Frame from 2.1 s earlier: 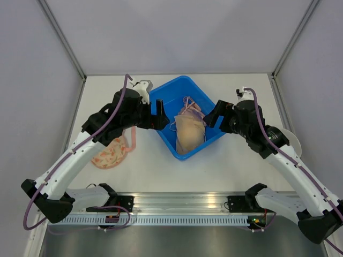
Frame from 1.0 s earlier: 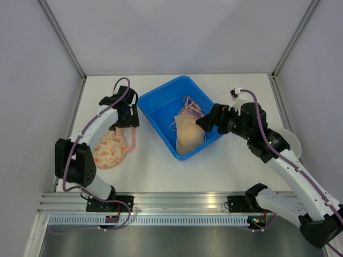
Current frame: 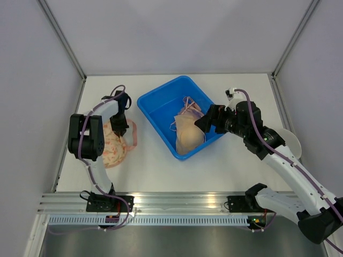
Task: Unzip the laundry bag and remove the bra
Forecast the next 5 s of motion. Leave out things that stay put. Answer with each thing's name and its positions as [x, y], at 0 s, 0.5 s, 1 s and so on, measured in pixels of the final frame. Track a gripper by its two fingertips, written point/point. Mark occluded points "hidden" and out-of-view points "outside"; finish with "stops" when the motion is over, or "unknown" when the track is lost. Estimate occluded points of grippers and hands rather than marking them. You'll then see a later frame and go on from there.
peach floral mesh laundry bag: [111, 143] [112, 136] [111, 131] [111, 127] [111, 125] [111, 124] [112, 124] [113, 125] [112, 122] stops
robot's left gripper: [120, 137]/[121, 137] [118, 127]/[118, 127] [118, 121]/[118, 121] [119, 119]/[119, 119] [118, 117]/[118, 117] [105, 122]/[113, 115] [98, 127]/[109, 118] [97, 128]/[108, 118] [103, 139]/[113, 129] stops
robot's right gripper: [196, 122]/[210, 122] [175, 117]/[188, 117] [137, 132]/[145, 131] [129, 138]/[136, 137] [128, 138]/[129, 138] [127, 134]/[127, 134] [131, 131]/[131, 131] [133, 132]/[133, 132] [127, 127]/[127, 127] [131, 122]/[131, 122] [128, 123]/[132, 122]

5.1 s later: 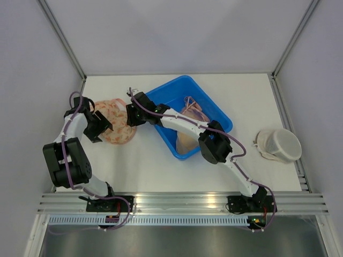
peach floral mesh laundry bag: [114, 122] [112, 122] [112, 122] [111, 124] [108, 129] [105, 132] [104, 132] [103, 128] [103, 122] [104, 118] [104, 119]
robot's left gripper: [102, 140]/[112, 130] [91, 131]/[98, 122] [91, 128]/[96, 118] [96, 126]/[96, 125] [84, 135]/[87, 127] [112, 135]/[116, 132] [121, 148]/[121, 148] [127, 150]/[127, 150] [129, 128]/[129, 128] [111, 115]/[111, 115] [102, 135]/[102, 135]
robot's right gripper: [128, 123]/[132, 122] [135, 123]/[140, 121] [145, 130]/[150, 128] [147, 128]/[152, 125] [150, 129]/[155, 127] [154, 131]/[159, 129] [154, 132]/[159, 130] [154, 131]/[160, 129] [156, 129]/[161, 127] stops

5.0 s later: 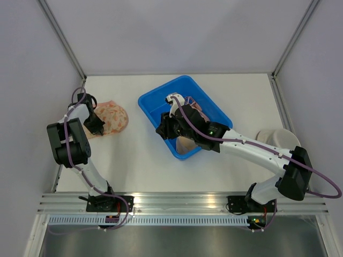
peach floral mesh laundry bag: [104, 119] [102, 117] [102, 114] [101, 114] [101, 114] [102, 114] [111, 115] [117, 118] stops
robot's left gripper: [102, 135]/[102, 135] [116, 132]/[116, 132] [121, 107]/[122, 107] [78, 130]/[82, 124] [76, 131]/[80, 123] [86, 139]/[89, 132] [101, 139]/[104, 132] [105, 141]/[108, 133] [98, 146]/[104, 137] [96, 146]/[102, 138] [102, 141]/[102, 141]
robot's right gripper: [157, 130]/[162, 128] [157, 129]/[163, 127] [160, 130]/[166, 127] [160, 130]/[166, 127] [161, 131]/[167, 128] [161, 131]/[167, 128] [160, 131]/[167, 128] [155, 124]/[163, 123] [152, 125]/[160, 125] [150, 125]/[159, 125] [148, 125]/[159, 127]

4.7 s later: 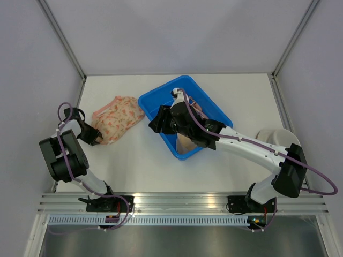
robot's left gripper: [99, 143]/[102, 138] [104, 141]/[104, 141] [105, 137]/[105, 137] [107, 136]/[107, 136] [107, 134]/[107, 134] [107, 135]/[107, 135] [106, 134]/[106, 134] [104, 136]/[107, 131] [107, 136]/[111, 130] [112, 141]/[116, 136] [115, 139]/[117, 135]
robot's right gripper: [150, 124]/[160, 124] [144, 123]/[155, 126] [128, 124]/[138, 127] [124, 127]/[133, 130] [122, 130]/[131, 134] [118, 127]/[127, 131] [121, 128]/[122, 128] [121, 129]/[121, 129] [118, 126]/[118, 126] stops

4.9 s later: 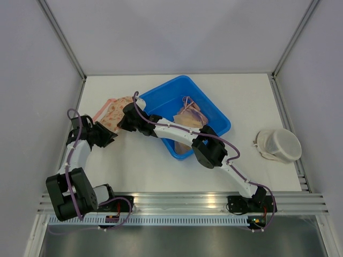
robot's left gripper: [114, 139]/[117, 135] [118, 138]/[119, 136] [118, 137]/[118, 137] [113, 140]/[113, 140] [110, 142]/[110, 142] [115, 143]/[115, 143] [117, 142]/[117, 142] [119, 140]/[119, 140] [119, 142]/[119, 142] [110, 143]/[110, 143] [114, 145]/[114, 145]
robot's right gripper: [119, 125]/[119, 125] [119, 127]/[119, 127] [119, 127]/[119, 127] [119, 127]/[119, 127] [119, 127]/[119, 127] [114, 126]/[121, 128] [120, 132]/[128, 135] [118, 131]/[126, 134] [121, 131]/[121, 131] [121, 132]/[121, 132] [117, 128]/[120, 128]

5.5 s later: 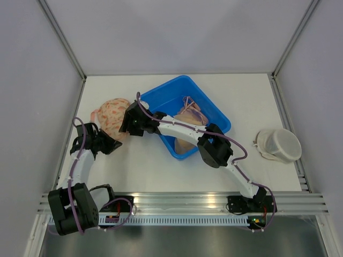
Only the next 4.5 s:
peach floral mesh laundry bag: [114, 119] [114, 118] [114, 117] [109, 119] [103, 123] [99, 125] stops
robot's left gripper: [121, 143]/[121, 143] [122, 141]/[122, 141] [122, 139]/[122, 139] [112, 142]/[112, 142] [113, 145]/[113, 145] [119, 146]/[119, 146] [121, 143]/[121, 143] [122, 140]/[122, 140] stops
robot's right gripper: [120, 130]/[130, 133] [120, 130]/[128, 133] [121, 132]/[123, 132] [122, 131]/[122, 131] [117, 129]/[120, 129] [117, 130]/[124, 132] [121, 131]/[130, 133] [119, 132]/[130, 135] [118, 132]/[124, 135] [119, 132]/[122, 133]

